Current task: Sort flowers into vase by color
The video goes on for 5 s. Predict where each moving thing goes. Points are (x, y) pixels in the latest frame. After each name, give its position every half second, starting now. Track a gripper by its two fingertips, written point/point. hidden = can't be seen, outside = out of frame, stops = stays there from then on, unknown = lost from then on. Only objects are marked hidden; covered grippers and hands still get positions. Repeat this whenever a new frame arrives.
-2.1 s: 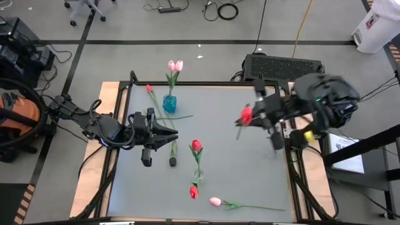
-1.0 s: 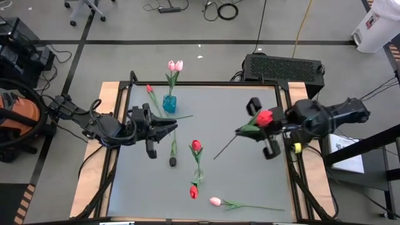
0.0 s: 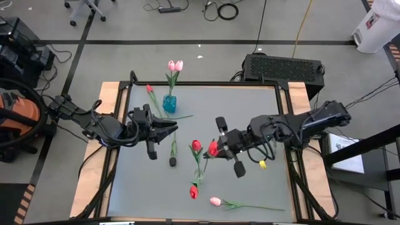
red tulip: (209, 154) (202, 155) (198, 157) (195, 160) (193, 161) (193, 161) stops
robot's right gripper: (204, 155)/(204, 155) (197, 157)/(197, 157) (194, 159)/(194, 159) (189, 160)/(189, 160) (190, 161)/(190, 161) (190, 163)/(189, 159) (192, 165)/(191, 160) (194, 168)/(192, 160) (199, 167)/(197, 157) (202, 165)/(199, 155) (221, 150)/(217, 139)

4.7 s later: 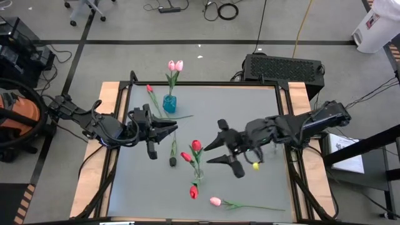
robot's left gripper: (177, 123)/(178, 127) (177, 122)/(178, 126) (170, 105)/(172, 108) (156, 85)/(159, 86) (138, 92)/(140, 91) (134, 94)/(135, 94) (140, 95)/(145, 95) (137, 88)/(143, 87) (145, 91)/(150, 89) (147, 100)/(153, 98) (151, 98)/(156, 96)
robot's right gripper: (207, 161)/(204, 151) (232, 137)/(228, 125) (236, 110)/(237, 99) (232, 94)/(235, 84) (234, 87)/(238, 78) (235, 82)/(239, 73) (232, 84)/(236, 75) (230, 90)/(233, 81) stops

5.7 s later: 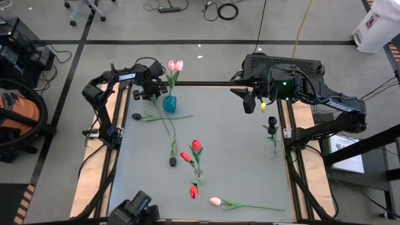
red tulip: (155, 103) (155, 103) (153, 105) (152, 101) (150, 92) (147, 84) (146, 80) (144, 76) (170, 74) (196, 72) (202, 78)
black tulip: (155, 117) (155, 117) (152, 118) (150, 117) (149, 116) (149, 119) (148, 125) (148, 131) stops
robot's left gripper: (151, 101)/(156, 99) (149, 99)/(154, 98) (151, 99)/(152, 99) (151, 97)/(152, 97) (149, 87)/(149, 87) (143, 82)/(143, 82) (139, 79)/(140, 79) (147, 77)/(147, 77) (176, 79)/(176, 79) (197, 73)/(197, 74) (208, 83)/(209, 84)
robot's right gripper: (230, 89)/(234, 82) (230, 90)/(234, 82) (230, 90)/(234, 82) (230, 90)/(234, 82) (230, 90)/(234, 82) (231, 92)/(234, 84) (231, 92)/(235, 84) (231, 93)/(233, 85) (227, 96)/(227, 87) (221, 93)/(221, 85) (221, 91)/(221, 84)

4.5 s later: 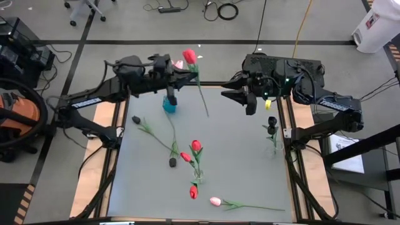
red tulip: (190, 161) (190, 161) (190, 161) (190, 161) (190, 161) (190, 162) (189, 165) (186, 178) (188, 185) stops
red tulip: (196, 72) (202, 78) (204, 82) (196, 85) (193, 116) (197, 144) (207, 159) (213, 159) stops
robot's left gripper: (197, 73)/(197, 74) (208, 83)/(209, 84) (210, 87)/(210, 88) (198, 88)/(198, 90) (196, 118)/(196, 119) (197, 146)/(197, 147) (212, 160)/(211, 162) (218, 159)/(217, 160) (216, 157)/(216, 159) (215, 157)/(215, 158) (212, 157)/(212, 158)
robot's right gripper: (221, 93)/(221, 85) (221, 91)/(221, 84) (221, 94)/(220, 87) (221, 97)/(220, 90) (221, 102)/(221, 95) (220, 95)/(222, 87) (220, 95)/(222, 88) (221, 99)/(223, 92) stops

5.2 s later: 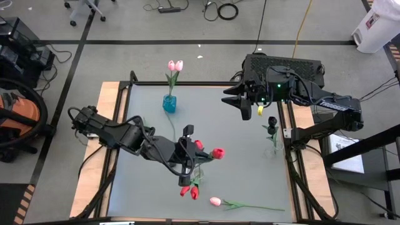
red tulip: (211, 159) (211, 158) (211, 161) (209, 163) (208, 162) (207, 162) (207, 163) (206, 164) (204, 172) (202, 180) (202, 180)
robot's left gripper: (212, 157)/(212, 158) (212, 157)/(212, 158) (212, 160)/(212, 161) (212, 163)/(212, 165) (212, 162)/(211, 163) (210, 161)/(210, 162) (210, 161)/(210, 162) (210, 159)/(210, 164) (210, 157)/(209, 166) (210, 152)/(209, 161) (199, 134)/(199, 143)

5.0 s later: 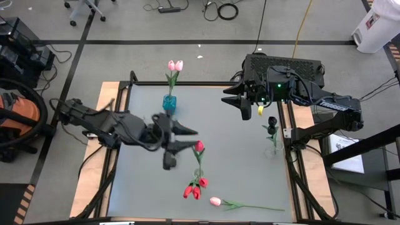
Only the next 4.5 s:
robot's left gripper: (199, 134)/(199, 143) (171, 119)/(173, 125) (147, 119)/(153, 120) (151, 133)/(158, 133) (136, 144)/(143, 144) (143, 137)/(150, 136) (146, 137)/(152, 135) (147, 135)/(152, 133) (146, 131)/(151, 129) (142, 129)/(147, 127)

